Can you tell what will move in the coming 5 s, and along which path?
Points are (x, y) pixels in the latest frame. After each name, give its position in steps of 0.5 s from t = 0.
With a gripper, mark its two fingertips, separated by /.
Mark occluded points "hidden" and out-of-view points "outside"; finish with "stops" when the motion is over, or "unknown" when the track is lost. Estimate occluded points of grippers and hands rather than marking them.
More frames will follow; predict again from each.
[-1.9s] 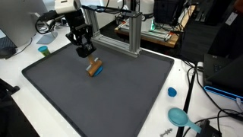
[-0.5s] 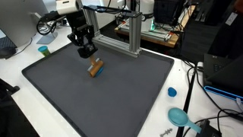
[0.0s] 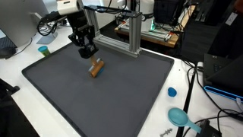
wooden dough roller: (94, 64) (95, 64) (102, 66) (101, 64) (98, 62) (98, 63) (98, 64) (98, 64) (98, 64) (97, 63) (96, 63)
gripper: (87, 52)/(92, 48) (88, 52)/(94, 48) (93, 55)/(99, 50) (97, 54)/(103, 49) (90, 47)/(98, 43) (93, 52)/(100, 48) (92, 52)/(98, 48) (93, 53)/(99, 49) (94, 54)/(100, 50) (92, 53)/(99, 49) (91, 52)/(98, 49)

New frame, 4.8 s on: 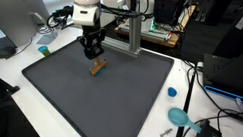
wooden dough roller: (96, 63) (95, 62) (94, 61) (94, 61) (92, 59) (88, 59) (82, 39) (87, 30) (95, 26) (103, 21) (110, 20)
gripper: (91, 52)/(98, 49) (90, 52)/(97, 48) (90, 52)/(97, 48) (89, 51)/(96, 48) (87, 51)/(95, 48) (82, 49)/(91, 47) (71, 16)/(84, 17) (82, 5)/(95, 6) (90, 6)/(102, 7) outside (106, 1)/(112, 3)

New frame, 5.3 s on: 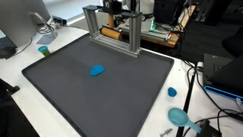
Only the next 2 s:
wooden dough roller: (111, 23) (114, 23) (115, 21) (119, 21) (121, 21)
gripper: (107, 4)/(113, 7) (109, 4)/(116, 6) (111, 2)/(117, 4) (115, 3)/(121, 4) (117, 4)/(123, 6)

